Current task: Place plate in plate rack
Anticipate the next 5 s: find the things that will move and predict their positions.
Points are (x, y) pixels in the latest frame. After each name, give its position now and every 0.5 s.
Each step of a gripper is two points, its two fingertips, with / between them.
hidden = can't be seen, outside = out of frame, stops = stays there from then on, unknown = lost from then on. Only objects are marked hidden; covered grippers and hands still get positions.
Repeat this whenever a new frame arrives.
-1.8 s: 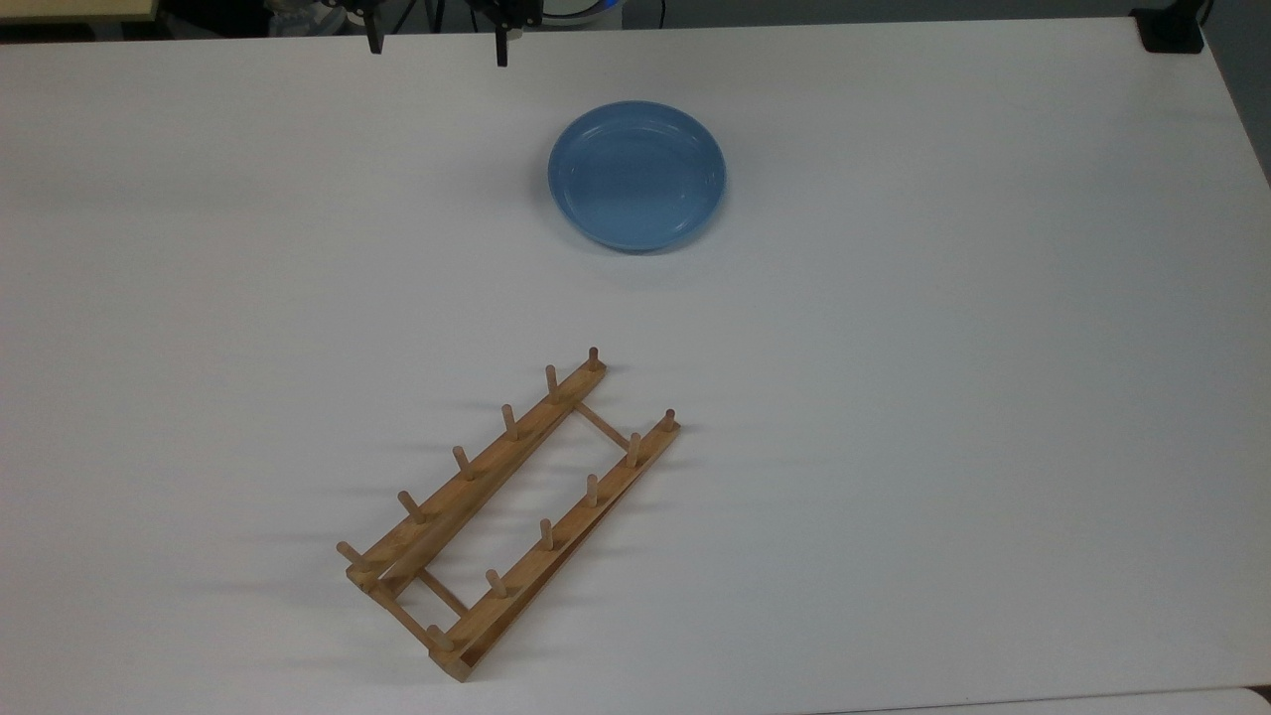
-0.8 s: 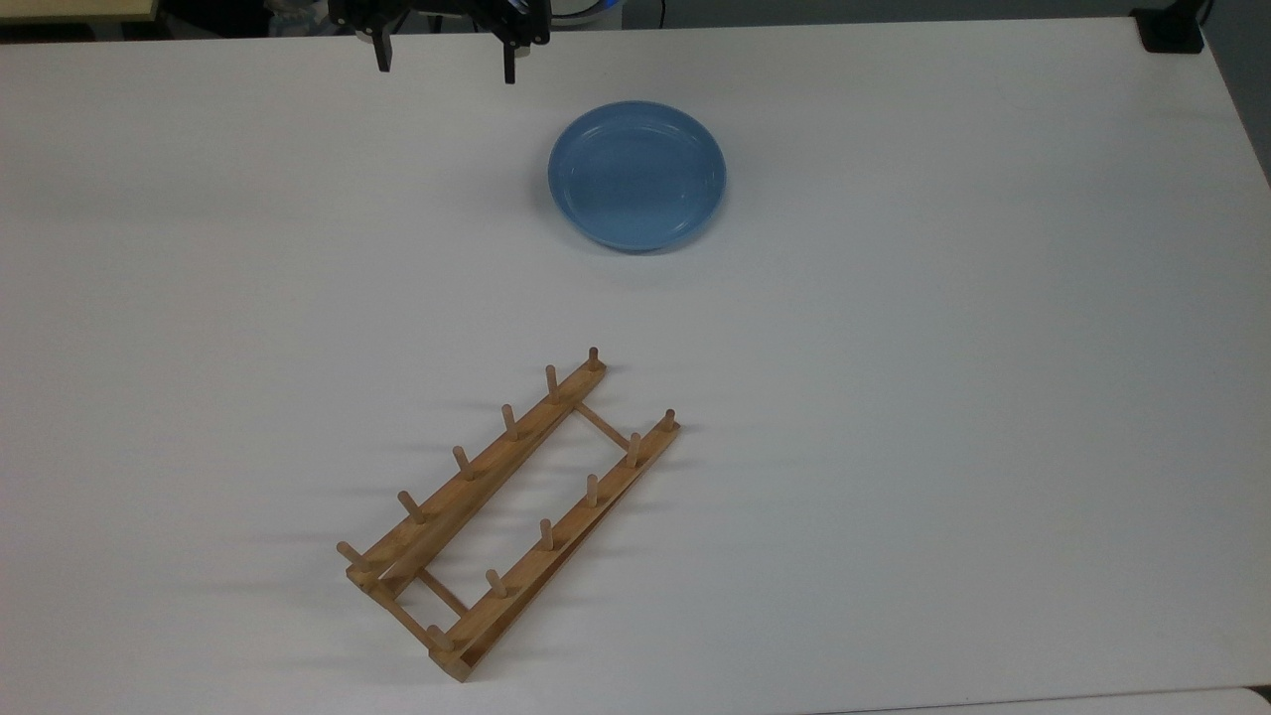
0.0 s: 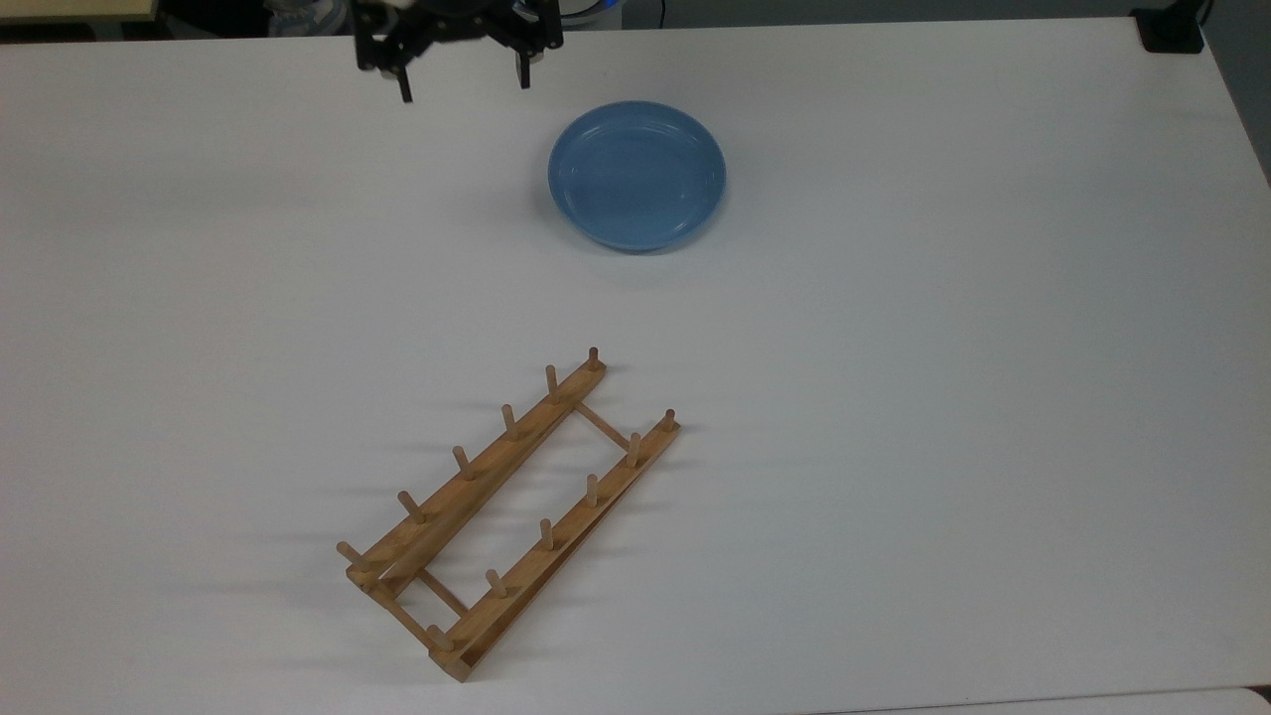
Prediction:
blue plate: (638, 177) (638, 177) (638, 177) (638, 177) (638, 177) (638, 179) (635, 191) (632, 207) (631, 220) (635, 219) (606, 264)
gripper: (412, 92)/(519, 80) (465, 137)/(555, 109) (504, 175)/(579, 145) (534, 206)/(586, 183) (549, 213)/(585, 196) (558, 216)/(575, 208) (558, 217)/(568, 213) (558, 229)/(563, 226) (545, 234)/(550, 232) (536, 218)/(540, 217) (483, 233)/(488, 232)

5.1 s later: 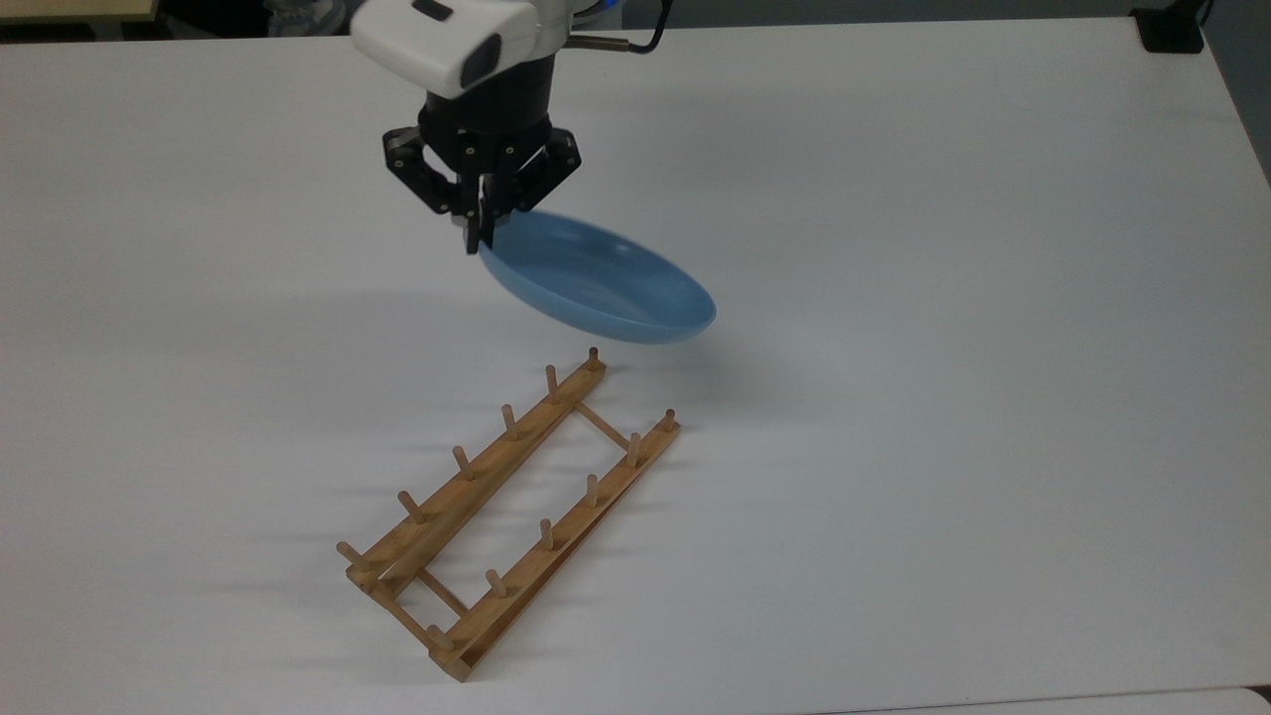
blue plate: (598, 276) (564, 350) (519, 395) (517, 420) (518, 441) (516, 453) (505, 456) stops
gripper: (474, 246)/(479, 246) (430, 290)/(436, 291) (387, 312)/(393, 314) (394, 336)/(400, 338) (403, 369)/(409, 371) (402, 382)/(408, 384) (392, 384)/(398, 386) (391, 383)/(396, 385) (393, 384)/(402, 387) (410, 387)/(421, 391) (431, 386)/(474, 401)

